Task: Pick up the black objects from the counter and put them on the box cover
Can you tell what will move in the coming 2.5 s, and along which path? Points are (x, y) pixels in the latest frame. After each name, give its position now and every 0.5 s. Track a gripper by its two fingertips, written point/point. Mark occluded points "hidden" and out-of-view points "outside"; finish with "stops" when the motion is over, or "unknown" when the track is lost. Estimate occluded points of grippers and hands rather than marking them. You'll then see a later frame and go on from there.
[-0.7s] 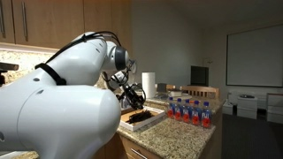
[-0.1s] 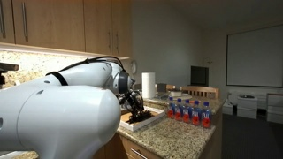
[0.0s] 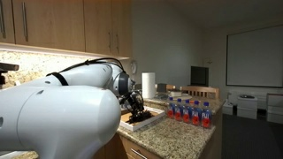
gripper: (142, 117)/(142, 117) (138, 118)/(137, 118) (139, 114)/(134, 116) (140, 102)/(132, 105) (140, 93)/(132, 95) (145, 91)/(137, 92)

